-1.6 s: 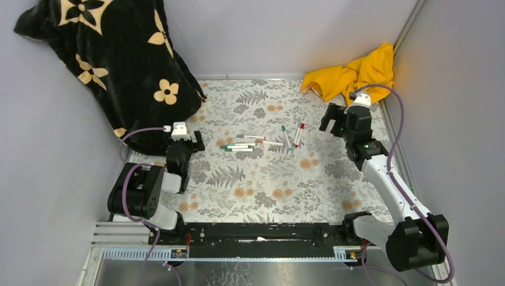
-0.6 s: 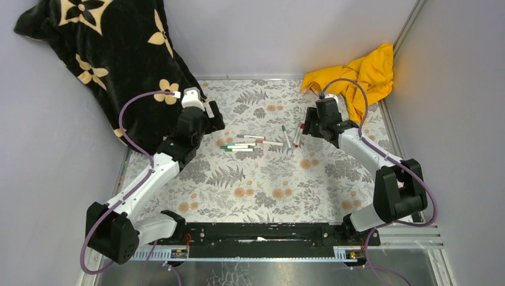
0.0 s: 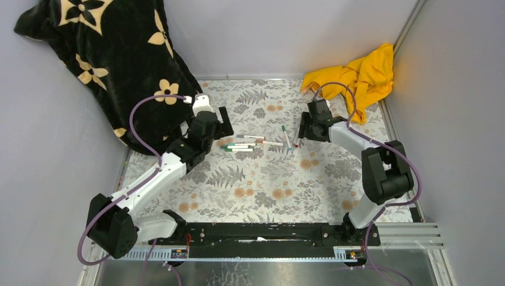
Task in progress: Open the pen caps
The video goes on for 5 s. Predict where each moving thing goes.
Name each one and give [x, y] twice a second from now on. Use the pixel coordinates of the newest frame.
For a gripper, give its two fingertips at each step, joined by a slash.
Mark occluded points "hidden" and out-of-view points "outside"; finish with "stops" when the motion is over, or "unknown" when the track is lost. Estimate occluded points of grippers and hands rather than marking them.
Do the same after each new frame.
white pen with red end: [300, 135] [300, 135] [300, 135] [300, 136] [300, 138] [300, 139] [287, 137] [274, 140] stops
red pen cap: hidden hidden hidden hidden hidden hidden [282, 124] [269, 129] hidden hidden hidden
robot's left gripper: [207, 126]/[229, 122] [209, 122]/[231, 117] [210, 117]/[231, 112] [210, 117]/[232, 113] [210, 118]/[231, 112] [223, 127]/[242, 120] [252, 130]/[266, 121] [262, 133]/[274, 123] [265, 132]/[273, 124] [267, 129]/[270, 126] [266, 128]/[268, 126]
robot's right gripper: [301, 136]/[313, 137] [297, 134]/[309, 135] [298, 135]/[309, 136] [298, 137]/[308, 138] [300, 138]/[302, 138] [302, 143]/[302, 143] [288, 138]/[288, 138] [275, 142]/[275, 142] stops

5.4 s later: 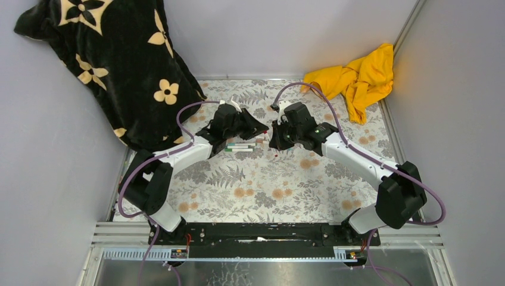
white pen with red end: [271, 144] [271, 145] [271, 145] [271, 146] [271, 142] [285, 146] [310, 142] [323, 142] stops
red pen cap: [265, 132] [265, 132] [265, 132] hidden [262, 128] [246, 115] [233, 120] [226, 127] stops
robot's left gripper: [266, 128]/[267, 127] [266, 128]/[267, 127] [266, 128]/[267, 128] [267, 129]/[269, 128] [261, 124]/[262, 123] [241, 111]/[242, 109] [229, 124]/[231, 123] [220, 126]/[225, 124] [217, 126]/[227, 122] [215, 122]/[227, 117] [218, 120]/[232, 113]
robot's right gripper: [271, 144]/[271, 144] [270, 145]/[272, 144] [267, 143]/[270, 142] [266, 141]/[267, 140] [264, 139]/[266, 138] [276, 151]/[277, 151] [308, 141]/[310, 141] [324, 139]/[326, 140] [323, 136]/[328, 137] [324, 134]/[330, 135] [300, 127]/[307, 127]

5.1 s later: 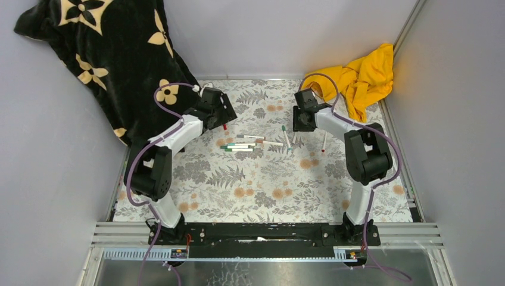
white pen with gray end: [296, 134] [296, 134] [295, 136] [285, 131] [275, 133] [273, 132] [272, 132] [271, 133] [270, 134] [269, 134] [275, 139]
gray pen cap: hidden hidden hidden [282, 121] [271, 123] hidden hidden hidden hidden hidden hidden
robot's left gripper: [219, 122]/[234, 115] [220, 121]/[235, 114] [226, 122]/[240, 114] [251, 125]/[264, 118] [261, 124]/[274, 117] [266, 123]/[274, 118] [268, 123]/[270, 122] [269, 124]/[270, 123] [269, 123]/[270, 122] [268, 122]/[269, 122] [259, 117]/[260, 116]
robot's right gripper: [297, 130]/[303, 130] [292, 134]/[297, 134] [298, 139]/[298, 139] [285, 134]/[285, 134] [273, 139]/[273, 139] [270, 136]/[270, 136] [269, 134]/[269, 134] [269, 135]/[269, 135] [265, 134]/[268, 133] [264, 134]/[264, 134] [268, 144]/[268, 144]

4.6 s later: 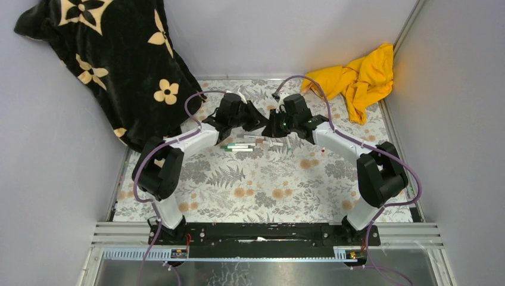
white pen with gray end: [269, 134] [276, 141] [286, 145] [303, 142] [309, 143] [313, 143] stops
robot's left gripper: [267, 122]/[268, 121] [248, 107]/[249, 106] [236, 111]/[238, 110] [220, 121]/[223, 119] [218, 129]/[222, 126] [215, 121]/[226, 114] [217, 114]/[228, 106] [221, 120]/[233, 112] [222, 119]/[234, 111] [223, 121]/[235, 112] [237, 120]/[248, 111]
robot's right gripper: [264, 134]/[264, 134] [271, 150]/[272, 150] [283, 139]/[284, 139] [303, 142]/[304, 142] [309, 142]/[309, 142] [311, 140]/[316, 140] [310, 138]/[317, 138] [290, 133]/[297, 132] [286, 141]/[293, 140] [290, 141]/[290, 141] [286, 138]/[286, 138]

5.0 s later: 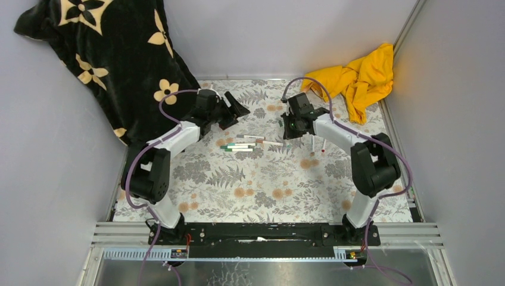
white pen with teal end: [284, 135] [272, 136] [270, 134] [269, 133] [269, 134] [268, 134] [268, 132] [268, 133] [269, 132] [274, 146] [290, 149]
green pen cap: [281, 124] [265, 126] hidden hidden hidden hidden hidden hidden hidden hidden hidden
robot's left gripper: [238, 120]/[249, 111] [254, 126]/[265, 117] [259, 126]/[270, 118] [262, 124]/[267, 120] [265, 121]/[266, 120] [266, 122]/[268, 121] [268, 120]/[270, 119] [263, 118]/[264, 117] [264, 116]/[266, 115] [244, 109]/[246, 108] [234, 111]/[235, 110]
robot's right gripper: [286, 138]/[286, 138] [272, 140]/[272, 140] [269, 138]/[269, 138] [266, 136]/[266, 136] [266, 137]/[266, 137] [264, 136]/[267, 135] [264, 134]/[265, 133] [263, 133]/[263, 133] [265, 130]/[265, 130] [272, 152]/[272, 152] [288, 145]/[288, 145]

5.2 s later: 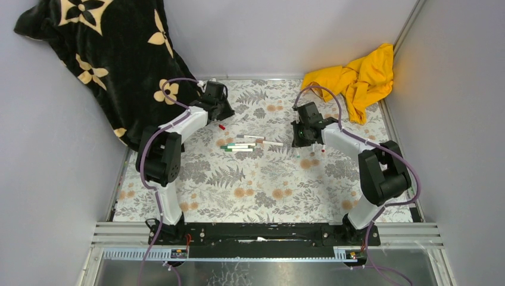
white pen with brown cap: [270, 143] [270, 143] [270, 143] [270, 143] [270, 143] [270, 143] [270, 143] [270, 142] [267, 141] [261, 141] [258, 140]
robot's left gripper: [229, 114]/[232, 112] [224, 124]/[232, 120] [222, 120]/[230, 116] [220, 118]/[229, 112] [222, 121]/[235, 111] [223, 118]/[235, 107] [220, 120]/[231, 108] [219, 119]/[229, 107] [224, 124]/[234, 112] [242, 133]/[253, 122] [249, 132]/[258, 123]
robot's right gripper: [295, 145]/[295, 145] [302, 146]/[302, 146] [302, 147]/[306, 147] [302, 140]/[309, 139] [279, 133]/[286, 130] [271, 142]/[278, 137] [271, 147]/[277, 142] [275, 144]/[275, 144] [272, 150]/[272, 150] [264, 144]/[264, 144] [262, 143]/[262, 143]

